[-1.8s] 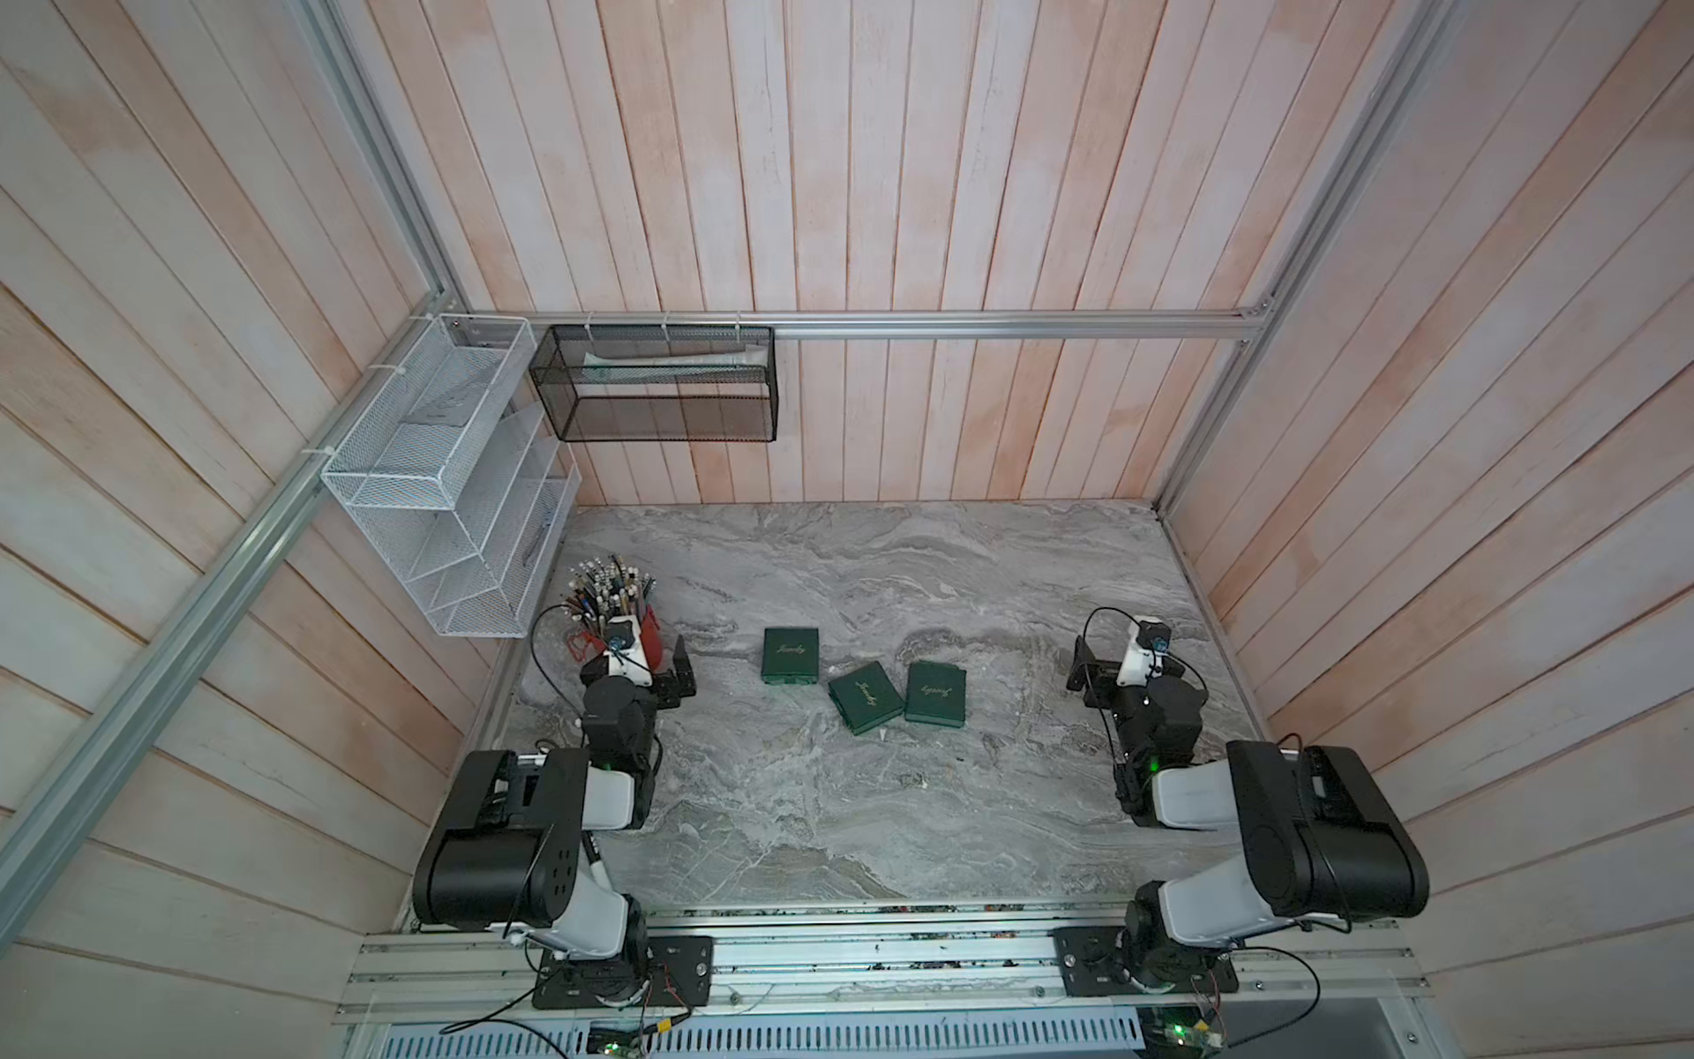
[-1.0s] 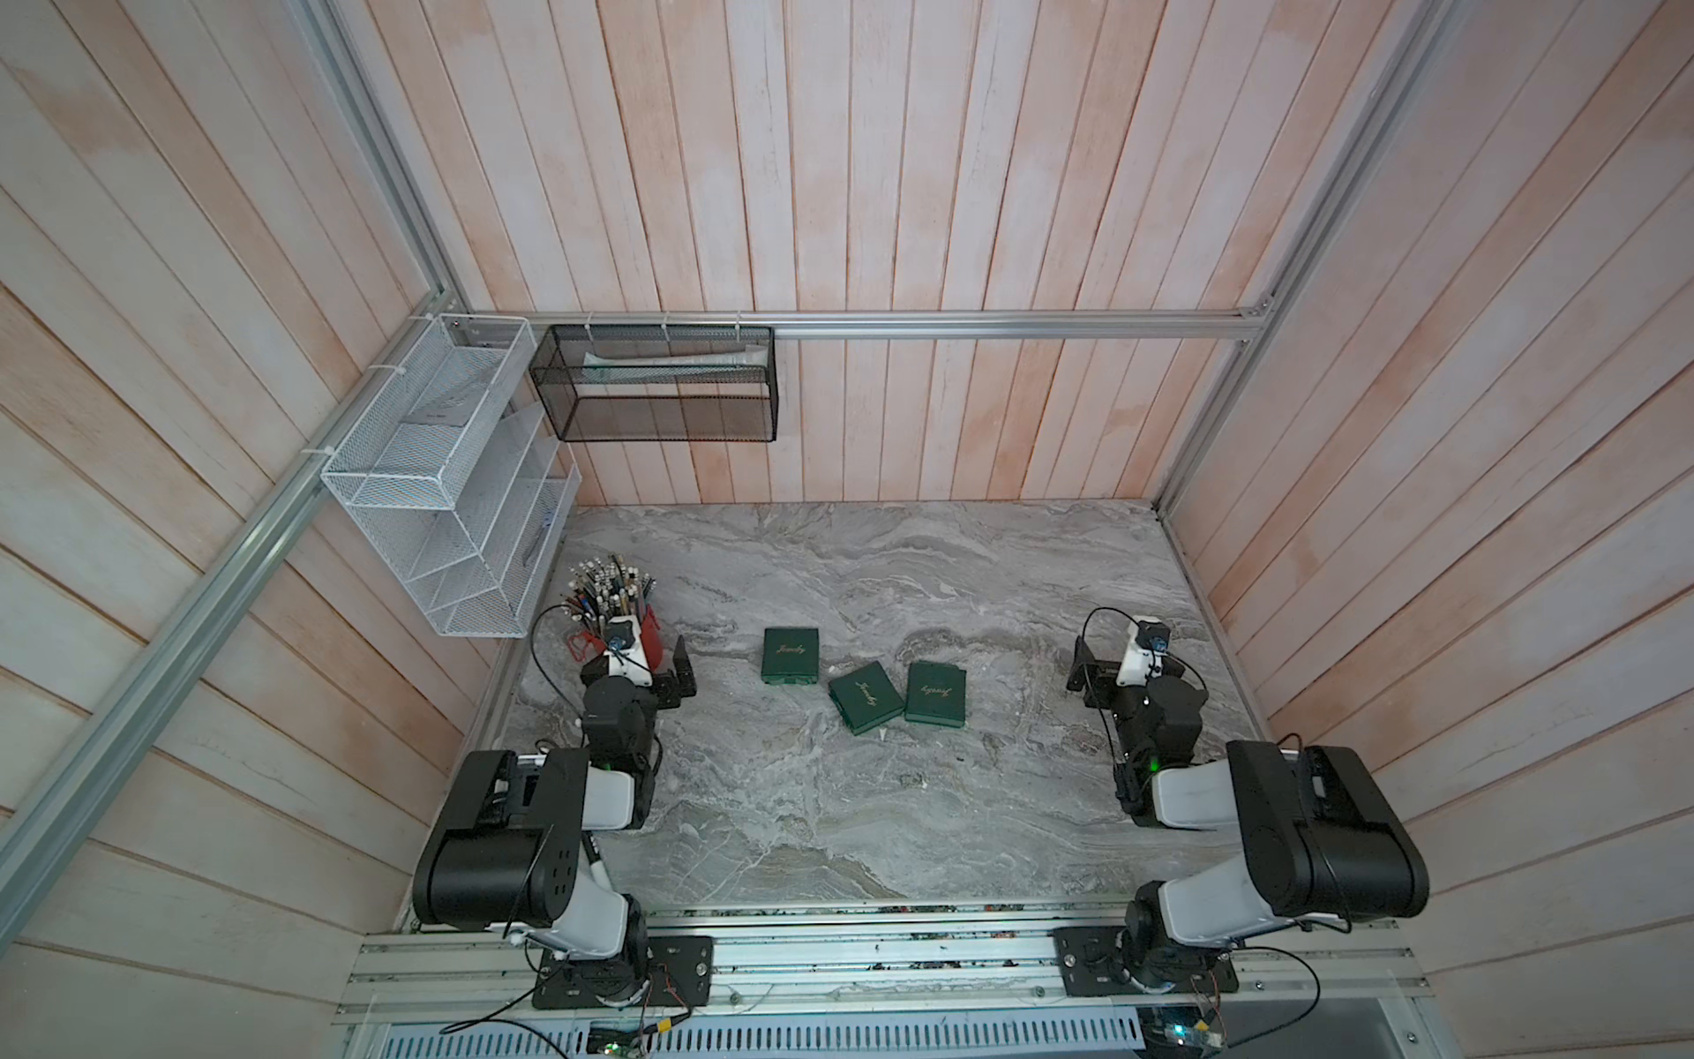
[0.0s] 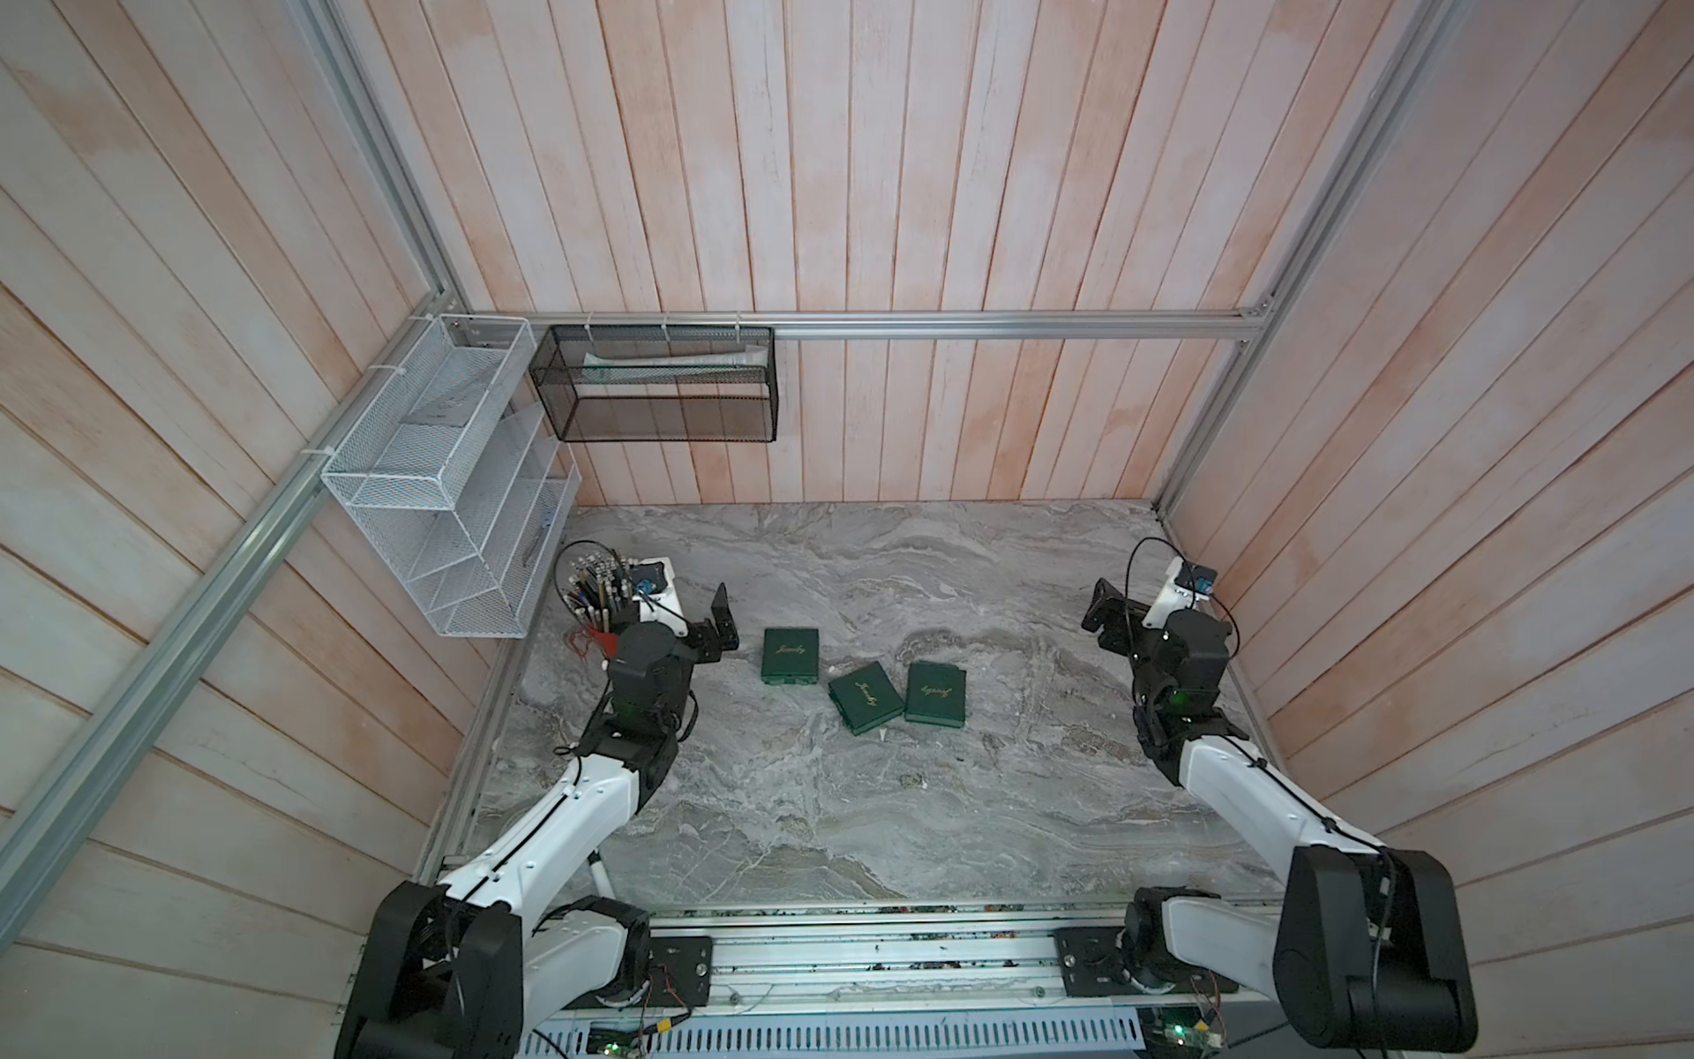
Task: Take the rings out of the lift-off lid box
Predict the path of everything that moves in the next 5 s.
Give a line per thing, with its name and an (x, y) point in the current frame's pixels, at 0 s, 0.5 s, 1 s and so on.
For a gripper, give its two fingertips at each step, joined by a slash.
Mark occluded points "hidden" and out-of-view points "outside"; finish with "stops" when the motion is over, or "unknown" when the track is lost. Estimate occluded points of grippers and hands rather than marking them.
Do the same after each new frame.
green box lid: (934, 691) (934, 691) (934, 691) (934, 691) (934, 691) (937, 692) (952, 696) (963, 699) (968, 699) stops
green box base with black insert: (934, 696) (934, 696) (934, 696) (934, 696) (934, 696) (937, 697) (952, 699) (963, 702) (968, 702) stops
robot's left gripper: (654, 595)/(722, 588) (710, 599)/(775, 592) (748, 616)/(808, 608) (753, 639)/(812, 631) (751, 645)/(811, 637) (747, 645)/(808, 637) (741, 650)/(801, 640) (778, 639)/(838, 629) (799, 627)/(856, 615) (803, 641)/(858, 629) (808, 656)/(862, 646)
robot's right gripper: (1100, 582)/(1161, 602) (982, 608)/(1037, 617) (936, 665)/(989, 672) (924, 674)/(977, 682) (908, 680)/(963, 684) (910, 688)/(967, 686) (932, 698)/(991, 698) (934, 694)/(992, 694) (938, 693)/(995, 696) (943, 691)/(997, 697) (949, 680)/(1000, 692)

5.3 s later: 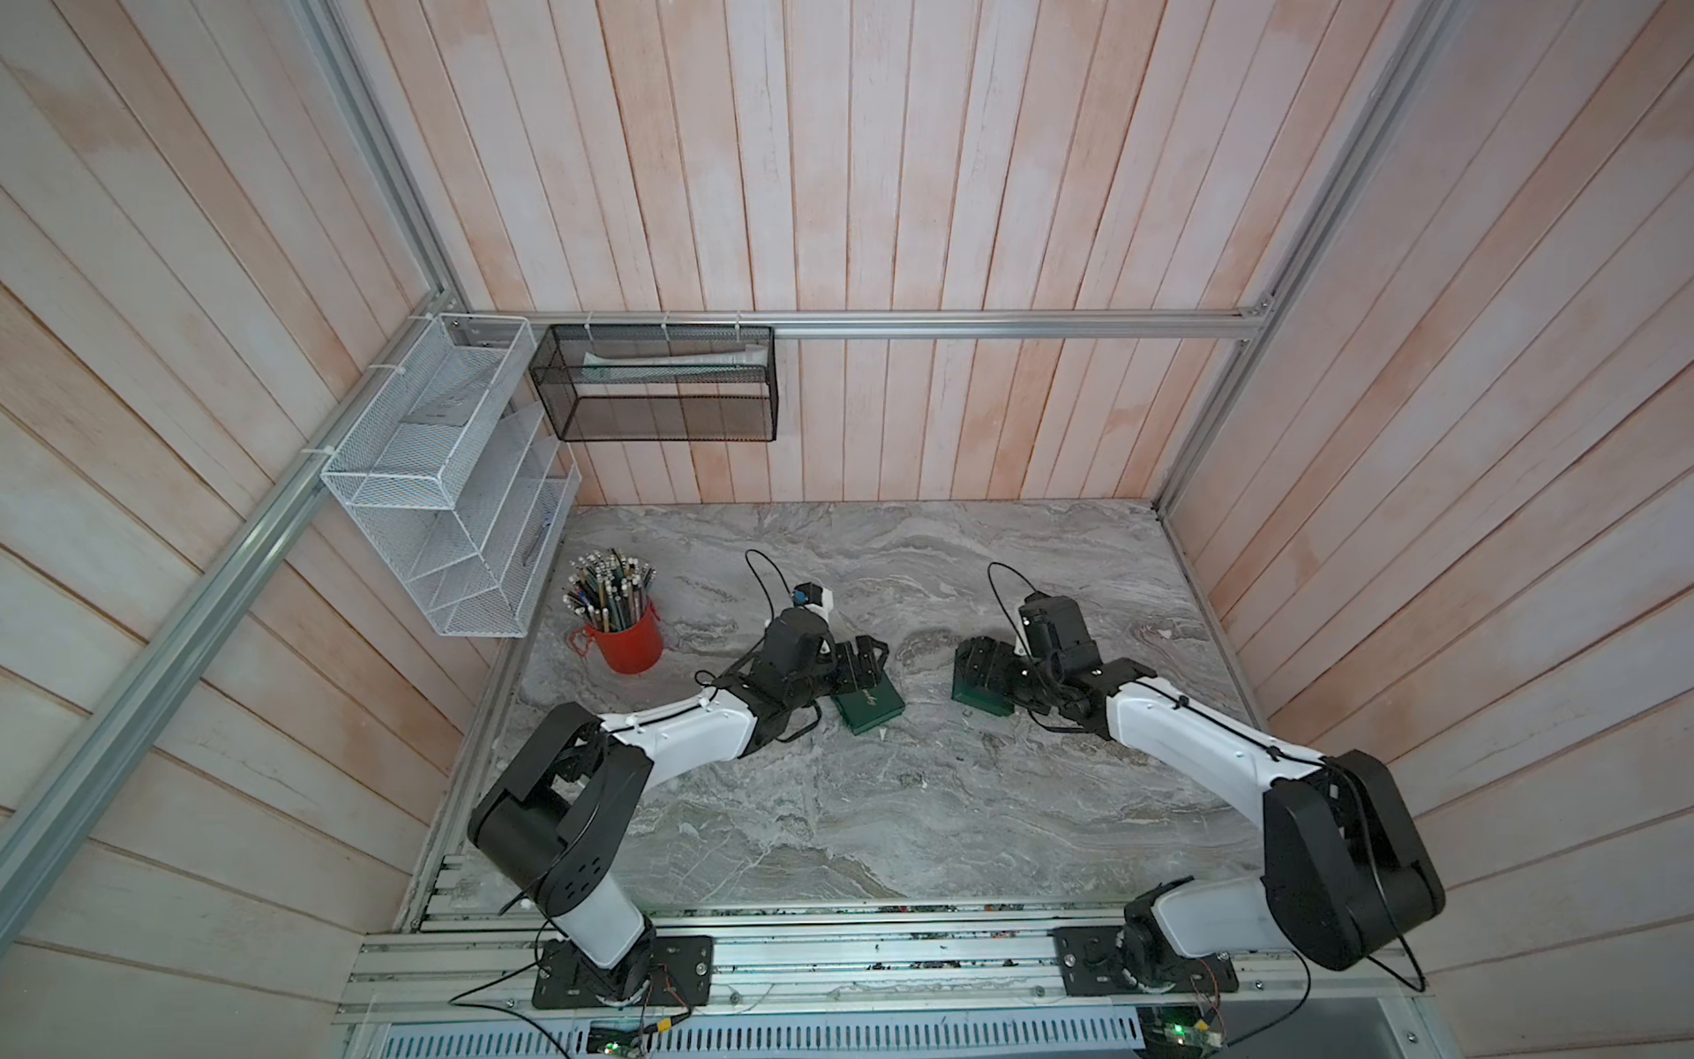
robot's left gripper: (838, 658)/(887, 651) (897, 659)/(939, 656) (915, 671)/(952, 666) (926, 679)/(961, 674) (927, 684)/(960, 679) (926, 688)/(960, 681) (925, 692)/(957, 684) (925, 693)/(956, 686) stops

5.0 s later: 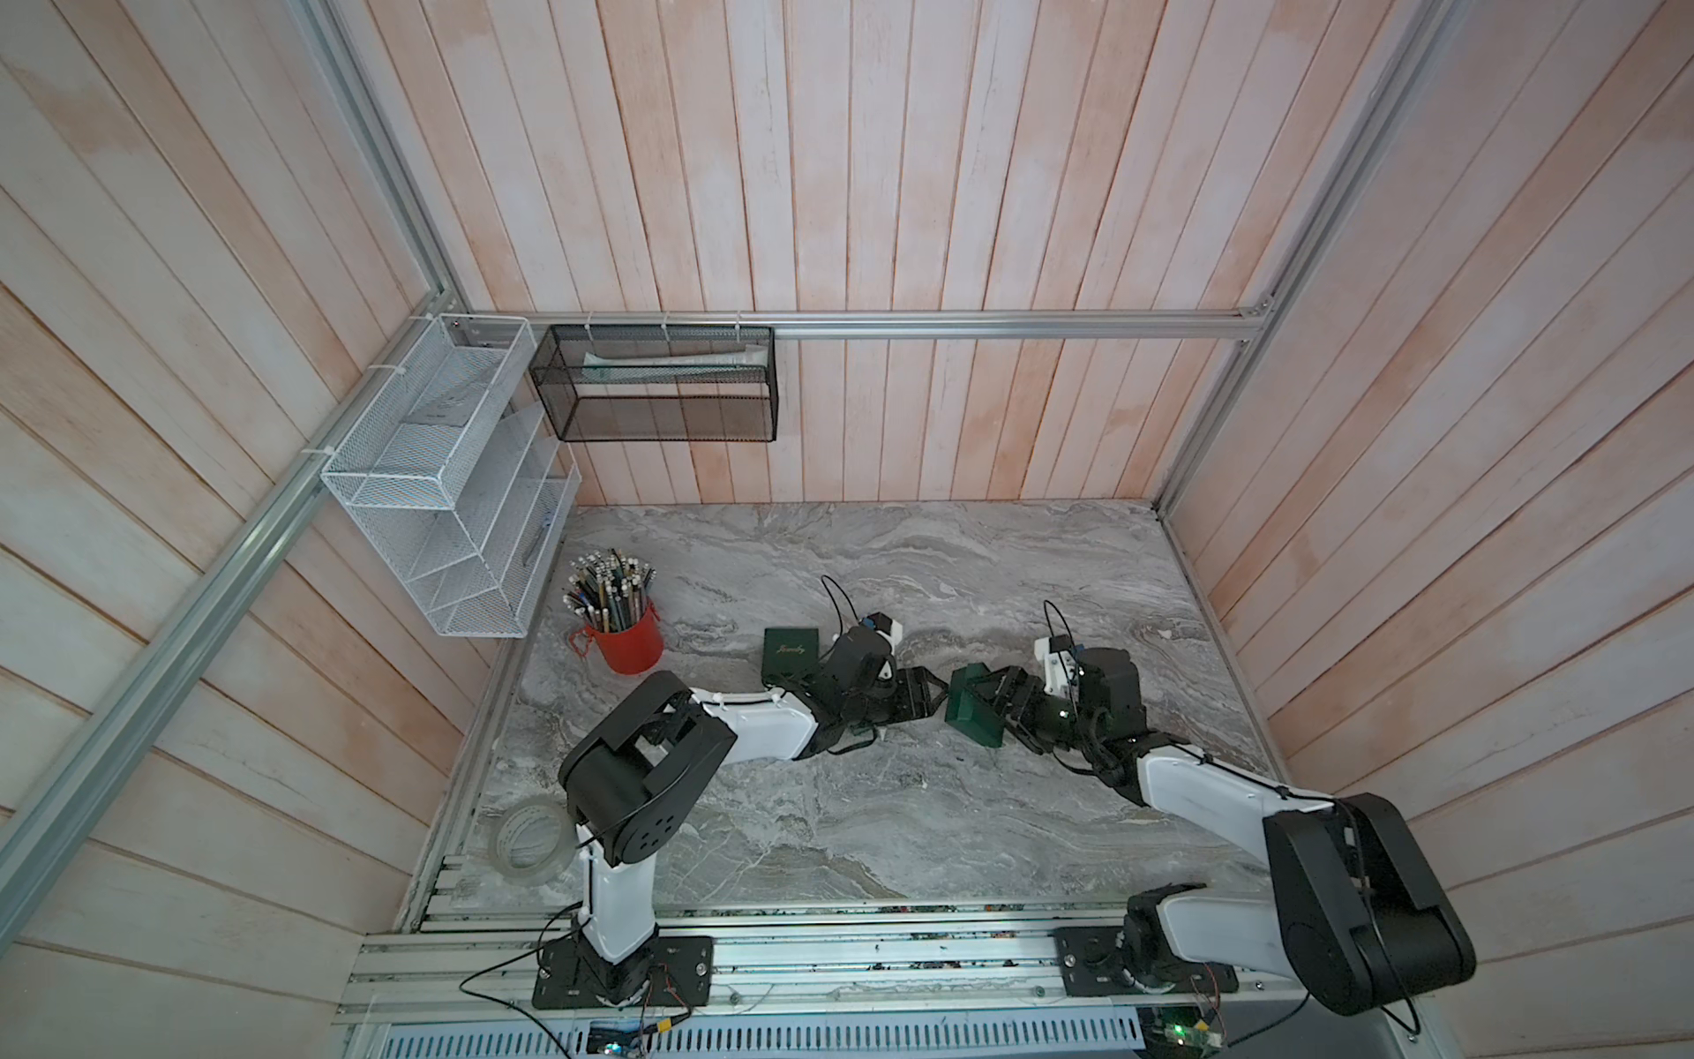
green box lid: (979, 704) (982, 706) (1003, 700) (1030, 692) (1049, 687) (1046, 692) (1046, 694) (1046, 694) hidden hidden hidden
robot's left gripper: (915, 700)/(948, 693) (912, 700)/(945, 693) (896, 714)/(931, 707) (880, 694)/(921, 688) (870, 663)/(916, 666) (867, 666)/(916, 670) (875, 680)/(917, 681) (875, 683)/(918, 683) (876, 685)/(918, 685) (877, 685)/(919, 685) (890, 689)/(932, 689)
robot's right gripper: (966, 683)/(991, 711) (966, 686)/(994, 711) (966, 697)/(997, 719) (1002, 667)/(1040, 693) (1025, 679)/(1074, 701) (1035, 674)/(1089, 693) (980, 697)/(996, 700) (966, 723)/(980, 725) (967, 716)/(981, 718) (973, 715)/(979, 716) (967, 698)/(973, 699)

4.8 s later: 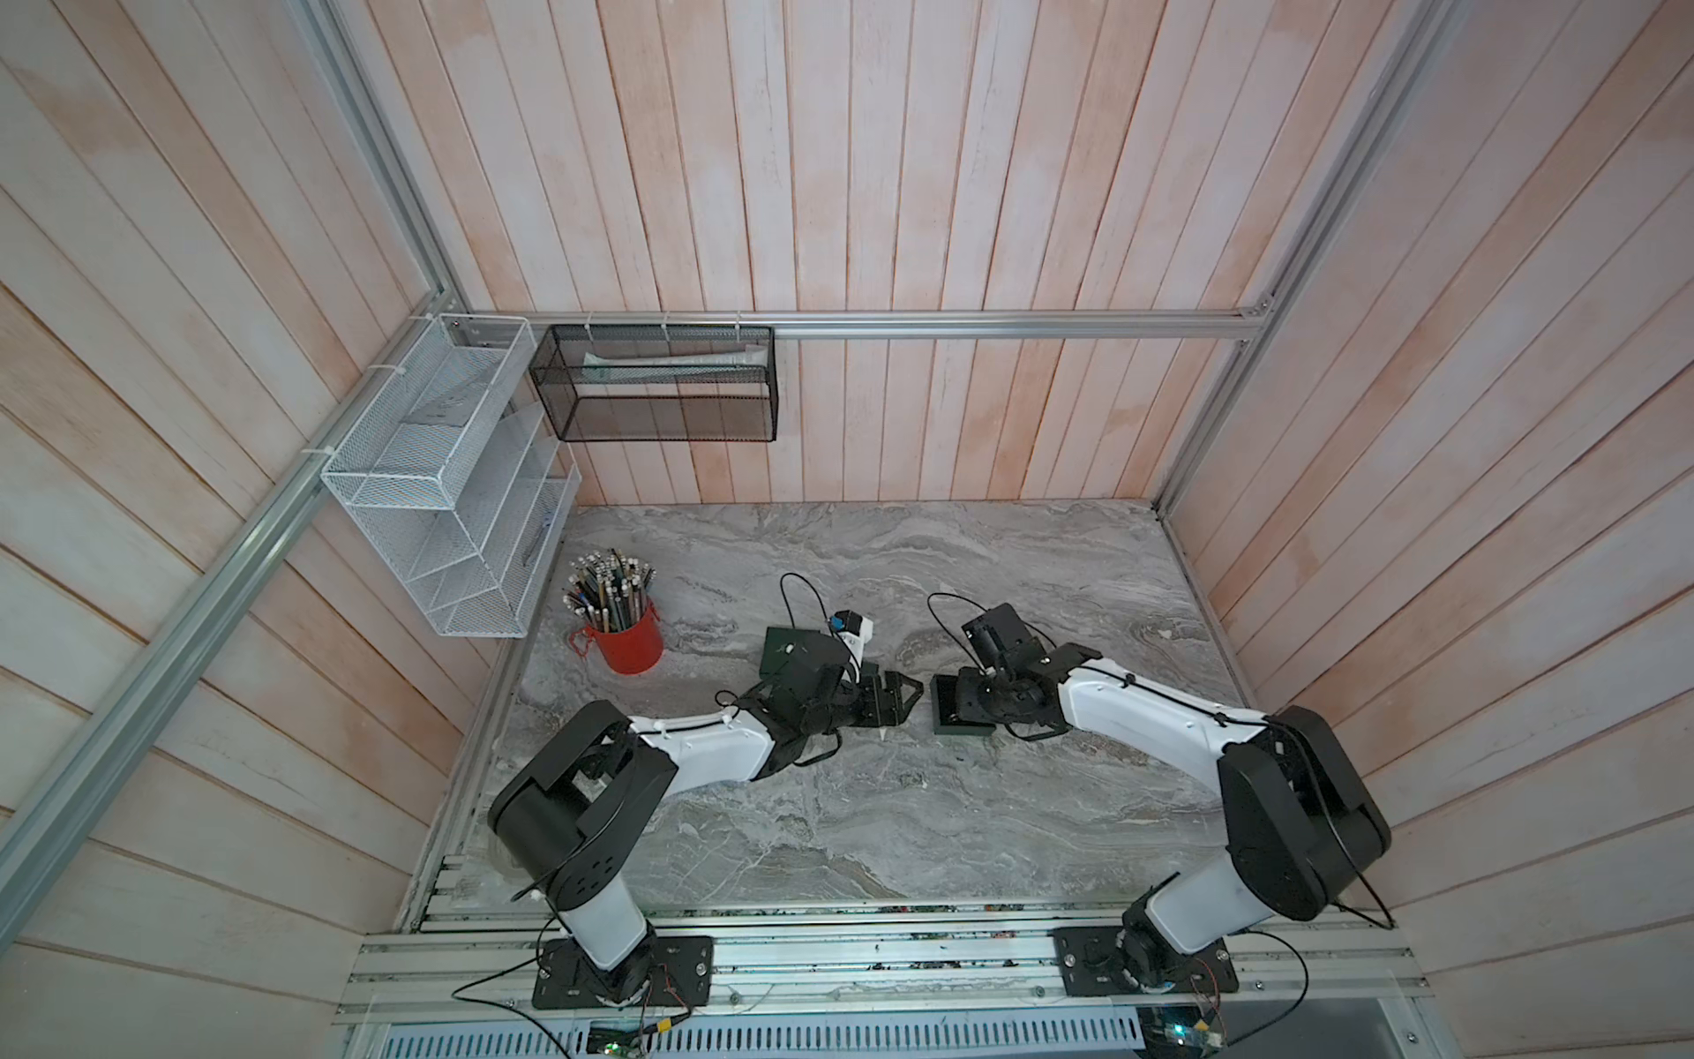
robot's left gripper: (880, 689)/(922, 689) (904, 684)/(944, 685) (918, 691)/(949, 690) (925, 690)/(938, 689) (927, 689)/(940, 687) (923, 693)/(936, 691) (917, 686)/(933, 684) (913, 689)/(929, 687) (913, 688)/(929, 686) (910, 690)/(928, 687) (902, 698)/(920, 695)
robot's right gripper: (970, 701)/(976, 702) (961, 699)/(967, 700) (963, 691)/(969, 692) (963, 689)/(967, 691) (972, 681)/(977, 683) (993, 671)/(996, 674) (1017, 653)/(1021, 655) (1012, 659)/(1024, 664) (1004, 654)/(1020, 660) (976, 667)/(991, 670) (955, 687)/(969, 686)

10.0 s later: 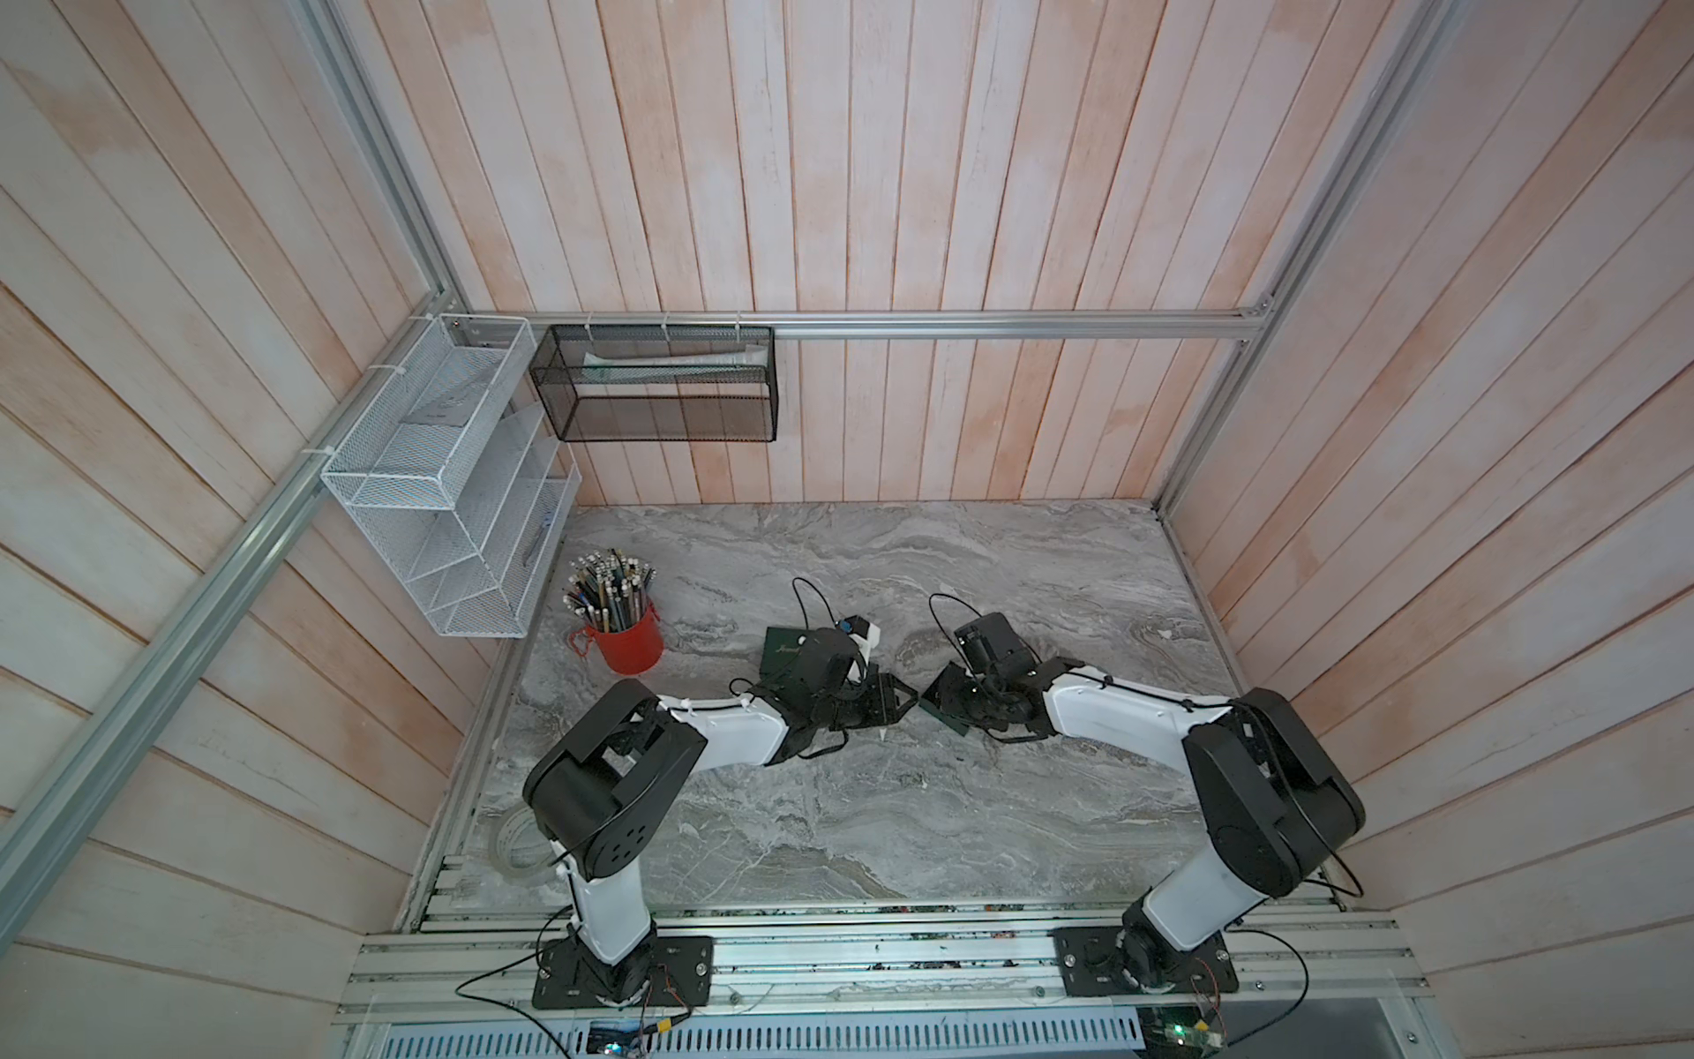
robot's left gripper: (899, 700)/(917, 697) (897, 701)/(915, 698) (897, 701)/(915, 698) (897, 701)/(916, 698) (899, 698)/(918, 695) (899, 698)/(918, 694) (897, 700)/(917, 697) (887, 698)/(929, 693) (885, 696)/(930, 692) (884, 694)/(929, 690) (896, 673)/(941, 670)
robot's right gripper: (938, 699)/(952, 704) (937, 692)/(945, 693) (946, 688)/(947, 688) (959, 673)/(961, 674) (1008, 647)/(1009, 648) (1000, 660)/(1001, 661) (990, 661)/(1008, 666) (1019, 657)/(1074, 679) (1023, 691)/(1079, 714) stops

